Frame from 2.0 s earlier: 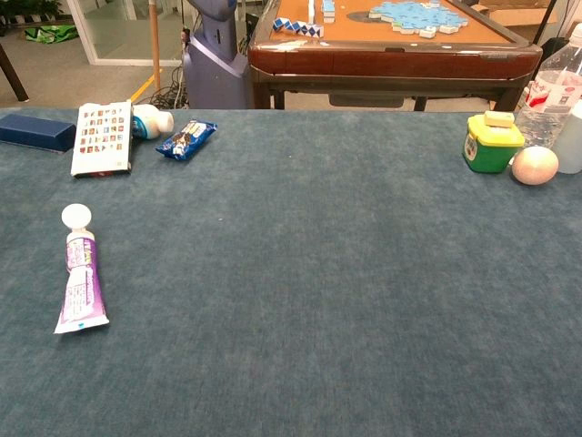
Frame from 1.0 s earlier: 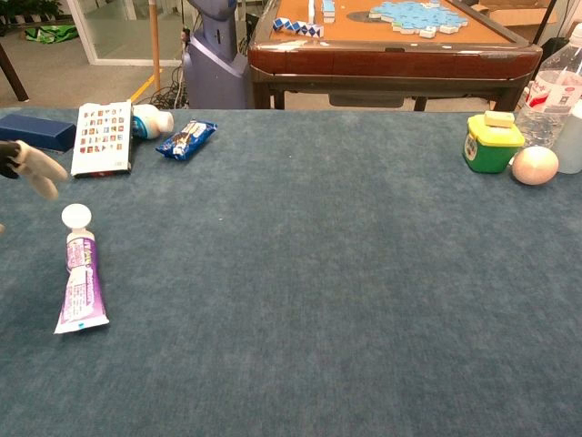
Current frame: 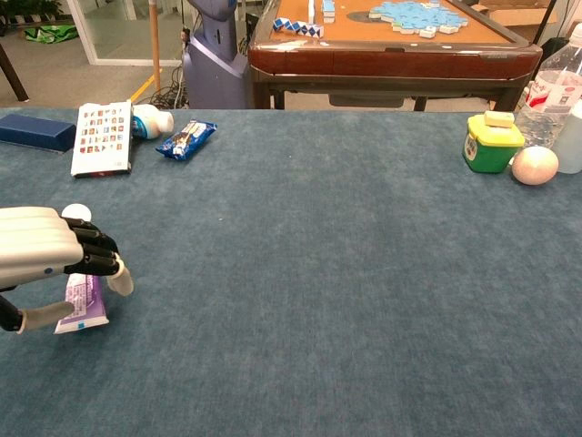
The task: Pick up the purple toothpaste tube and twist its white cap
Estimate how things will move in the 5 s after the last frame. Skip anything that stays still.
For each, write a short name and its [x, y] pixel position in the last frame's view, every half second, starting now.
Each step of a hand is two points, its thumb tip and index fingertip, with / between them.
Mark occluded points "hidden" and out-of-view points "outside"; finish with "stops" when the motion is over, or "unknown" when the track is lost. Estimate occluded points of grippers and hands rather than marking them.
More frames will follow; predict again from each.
purple toothpaste tube with white cap: [82, 277] [79, 272] [75, 264] [75, 262] [75, 262] [82, 261] [85, 259] [86, 256] [84, 256] [82, 256] [93, 238]
left robot hand: [72, 308]/[126, 291] [39, 303]/[94, 289] [15, 282]/[67, 268] [4, 264]/[47, 233] [48, 261]/[66, 230] [61, 272]/[84, 238] [64, 270]/[86, 238] [67, 269]/[99, 226] [69, 270]/[95, 241] [71, 267]/[90, 243] [82, 247]/[97, 225]

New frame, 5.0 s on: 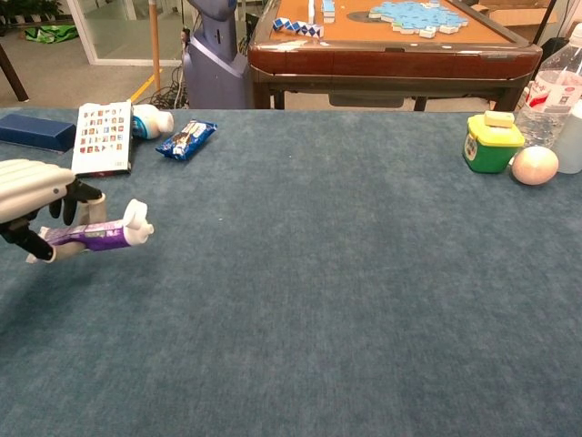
purple toothpaste tube with white cap: [94, 237] [153, 201] [187, 180] [208, 170] [205, 164] [198, 158] [198, 149] [198, 136] [194, 120] [202, 103] [208, 90]
left robot hand: [83, 246]/[97, 223] [138, 212]/[154, 186] [172, 190]/[187, 163] [194, 180]/[207, 154] [191, 173]/[204, 147] [185, 163]/[197, 140] [182, 153]/[194, 131] [180, 141]/[191, 118] [174, 129]/[184, 103] [178, 118]/[187, 89] [184, 110]/[191, 79]
right robot hand: outside [527, 74]/[546, 0] [406, 105]/[383, 32] [296, 154]/[264, 77] [282, 180]/[258, 105] [294, 184]/[273, 116] [299, 186]/[282, 123] [300, 166]/[284, 107] [301, 122]/[281, 69] outside outside

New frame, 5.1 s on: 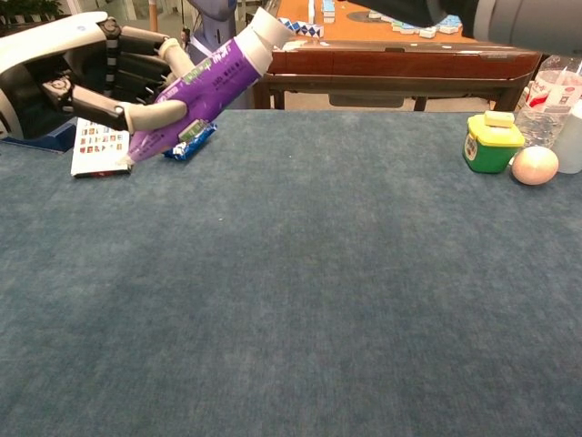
purple toothpaste tube with white cap: [209, 88] [213, 79] [216, 75] [211, 66] [204, 56] [199, 52] [193, 83] [186, 139] [191, 224] [184, 246] [176, 256]
left robot hand: [185, 109]/[192, 77] [190, 100]/[196, 68] [193, 95]/[199, 65] [189, 84]/[194, 54] [184, 69]/[189, 41] [180, 61]/[185, 33] [177, 88]/[185, 65] [174, 139]/[186, 122] [182, 221]/[192, 207] [162, 229]/[177, 216] [104, 181]/[137, 168]

